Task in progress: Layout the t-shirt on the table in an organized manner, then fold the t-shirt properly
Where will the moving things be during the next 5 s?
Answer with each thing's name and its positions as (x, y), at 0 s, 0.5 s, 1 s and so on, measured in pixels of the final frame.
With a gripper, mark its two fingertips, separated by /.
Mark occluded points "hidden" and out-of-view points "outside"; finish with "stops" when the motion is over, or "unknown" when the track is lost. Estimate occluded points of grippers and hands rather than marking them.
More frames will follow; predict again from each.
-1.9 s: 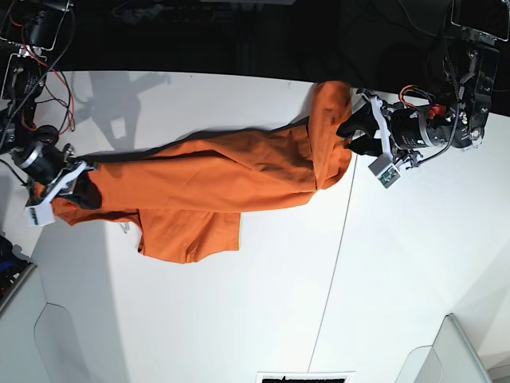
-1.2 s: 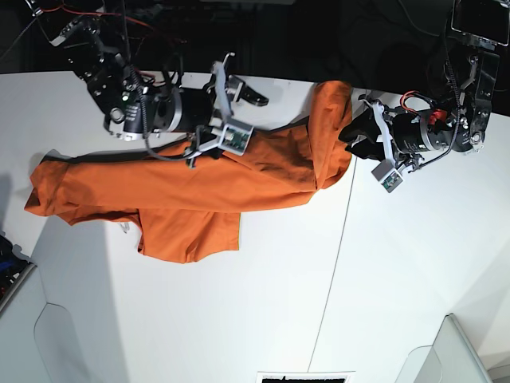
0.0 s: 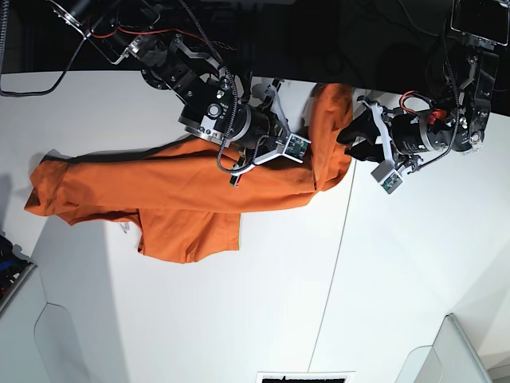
orange t-shirt: (209, 184) (210, 183) (212, 181) (213, 178) (213, 175) (212, 172) (212, 169) (208, 167) (194, 188) stops
robot's left gripper: (346, 155)/(332, 139) (363, 174)/(349, 162) (383, 211)/(369, 203) (386, 211)/(372, 203) (383, 216)/(369, 209) (372, 218)/(358, 208) (324, 206)/(312, 191) (256, 141)/(248, 121) (244, 104)/(239, 84) (248, 110)/(241, 89) (262, 150)/(254, 130)
robot's right gripper: (290, 158)/(289, 158) (274, 149)/(274, 149) (271, 105)/(271, 105) (262, 98)/(261, 98) (236, 65)/(236, 66) (237, 150)/(224, 165) (236, 236)/(236, 237) (219, 241)/(219, 241) (162, 281)/(162, 281) (178, 248)/(178, 248) (184, 241)/(183, 241)

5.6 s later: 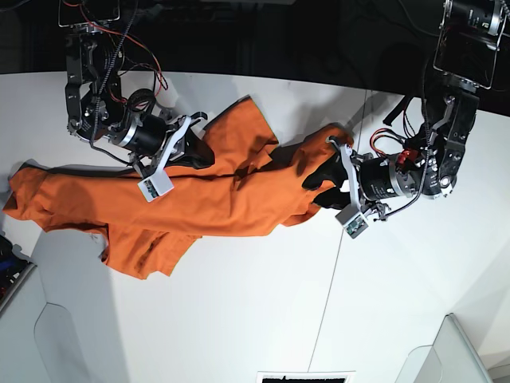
orange t-shirt: (192, 191) (193, 191) (195, 188) (209, 190) (209, 189) (209, 189) (209, 189) (209, 189) (209, 189) (210, 190) (248, 210)
robot's left gripper: (311, 201)/(298, 183) (297, 213)/(283, 202) (311, 218)/(297, 208) (337, 237)/(323, 227) (337, 241)/(322, 231) (321, 247)/(307, 237) (301, 256)/(287, 244) (344, 245)/(330, 234) (350, 232)/(336, 221) (341, 229)/(340, 228) (376, 280)/(375, 280)
robot's right gripper: (209, 171)/(209, 171) (240, 155)/(240, 155) (239, 119)/(239, 119) (241, 117)/(241, 117) (241, 119)/(241, 119) (231, 153)/(230, 153) (216, 180)/(216, 180) (265, 157)/(265, 157) (263, 156)/(263, 156) (261, 149)/(261, 149) (254, 113)/(254, 113)

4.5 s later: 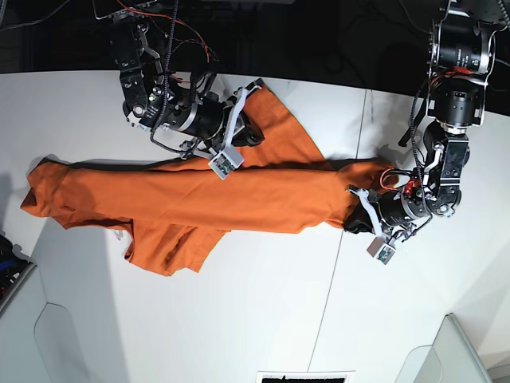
orange t-shirt: (210, 190) (248, 210) (248, 210) (248, 211) (248, 211) (232, 218) (215, 221) (190, 223) (180, 221) (183, 218) (187, 214)
robot's left gripper: (341, 229)/(340, 228) (376, 280)/(375, 280) (371, 281)/(370, 281) (361, 279)/(353, 276) (351, 266)/(336, 257) (325, 199)/(312, 189) (320, 171)/(306, 160) (344, 168)/(330, 155) (300, 191)/(285, 174) (275, 174)/(261, 161) (329, 173)/(315, 161)
robot's right gripper: (261, 149)/(261, 149) (254, 113)/(254, 113) (231, 140)/(231, 140) (160, 228)/(149, 230) (175, 249)/(161, 251) (168, 251)/(167, 252) (124, 266)/(123, 266) (97, 263)/(96, 263) (100, 264)/(99, 264) (97, 262)/(96, 262) (61, 268)/(60, 268)

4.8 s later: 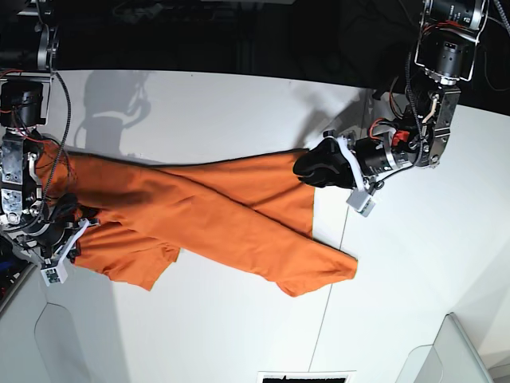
orange t-shirt: (184, 215) (190, 211) (197, 207) (203, 203) (210, 191) (215, 180) (210, 175) (206, 172) stops
robot's left gripper: (310, 172)/(296, 160) (335, 173)/(321, 162) (338, 172)/(324, 161) (353, 154)/(341, 144) (379, 141)/(366, 131) (392, 172)/(378, 156) (367, 166)/(353, 153) (376, 138)/(363, 126) (377, 138)/(364, 126) (373, 151)/(360, 135) (358, 160)/(345, 145)
robot's right gripper: (76, 262)/(75, 262) (53, 267)/(32, 266) (56, 286)/(56, 286) (115, 242)/(114, 242) (78, 258)/(77, 258) (82, 269)/(82, 269) (122, 256)/(122, 256) (63, 243)/(63, 243) (53, 256)/(53, 256) (128, 304)/(128, 304) (290, 289)/(289, 289)

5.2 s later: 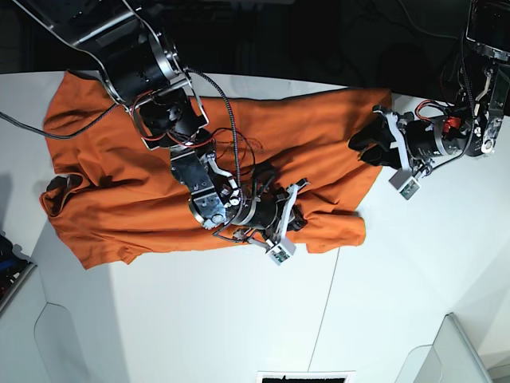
orange t-shirt: (209, 169) (198, 175) (203, 175) (203, 175) (203, 175) (220, 181) (233, 186) (237, 188) stops
robot's left gripper: (359, 157)/(345, 142) (365, 147)/(351, 134) (369, 165)/(355, 152) (333, 243)/(318, 229) (296, 262)/(280, 253) (335, 260)/(317, 253) (379, 259)/(360, 253) (345, 291)/(327, 281) (270, 271)/(252, 260) (172, 240)/(161, 231) (170, 234)/(167, 232)
robot's right gripper: (300, 235)/(300, 235) (218, 260)/(217, 260) (199, 312)/(198, 312) (115, 254)/(115, 254) (108, 193)/(107, 193) (86, 156)/(86, 156) (57, 160)/(57, 160) (55, 188)/(55, 188) (111, 227)/(111, 227) (85, 205)/(85, 205) (95, 162)/(95, 162)

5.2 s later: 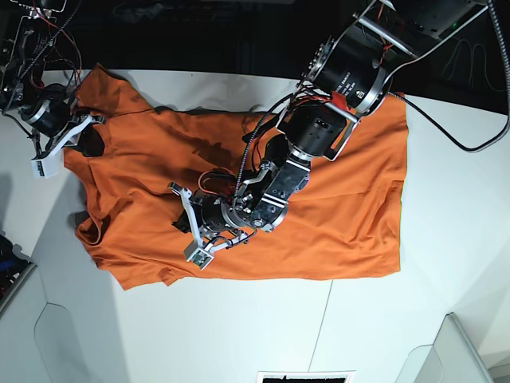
orange t-shirt: (237, 188) (237, 188) (237, 188) (237, 188) (237, 189) (249, 194) stops
robot's left gripper: (174, 229)/(172, 227) (186, 241)/(184, 239) (162, 242)/(160, 239) (231, 260)/(229, 258) (328, 249)/(325, 247) (347, 247)/(344, 246) (325, 264)/(309, 253) (398, 241)/(383, 233) (441, 159)/(426, 157) (447, 127)/(430, 125) (416, 125)/(399, 117)
robot's right gripper: (96, 160)/(95, 160) (102, 134)/(102, 134) (92, 164)/(92, 164) (123, 235)/(123, 235) (109, 231)/(109, 231) (83, 212)/(83, 212) (53, 194)/(53, 194) (43, 134)/(43, 134) (66, 108)/(56, 105) (98, 109)/(87, 108) (111, 107)/(100, 105)

